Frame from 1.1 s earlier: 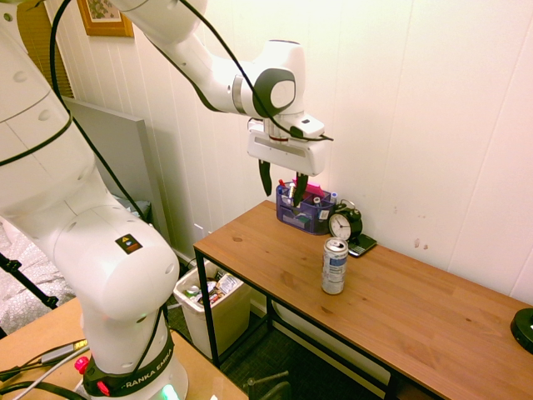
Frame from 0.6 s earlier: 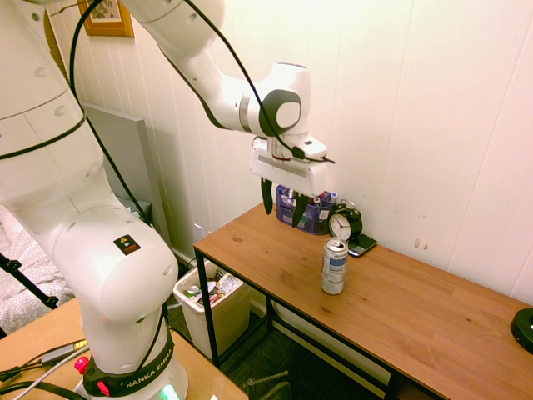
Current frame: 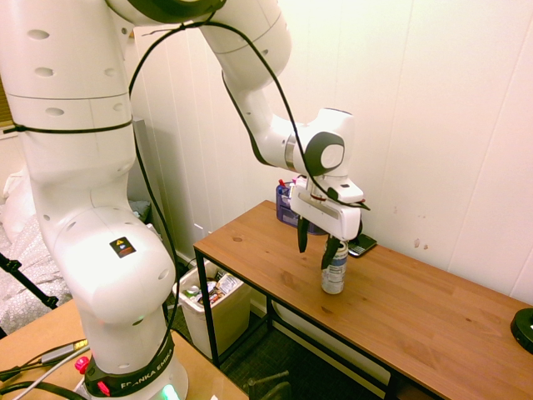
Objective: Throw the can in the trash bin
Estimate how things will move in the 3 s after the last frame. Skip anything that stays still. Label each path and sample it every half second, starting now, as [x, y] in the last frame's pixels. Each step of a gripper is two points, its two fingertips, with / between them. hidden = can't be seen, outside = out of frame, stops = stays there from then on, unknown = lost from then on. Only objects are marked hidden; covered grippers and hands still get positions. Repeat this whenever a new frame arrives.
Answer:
silver and blue drink can: [334, 266] [334, 266] [333, 265] [300, 234] [246, 181] [192, 129] [180, 125]
robot gripper: [301, 252]/[323, 269] [319, 257]/[340, 274] [323, 259]/[339, 274] [291, 229]/[306, 241] [237, 179]/[252, 188] [183, 128]/[199, 135] [173, 126]/[187, 131]

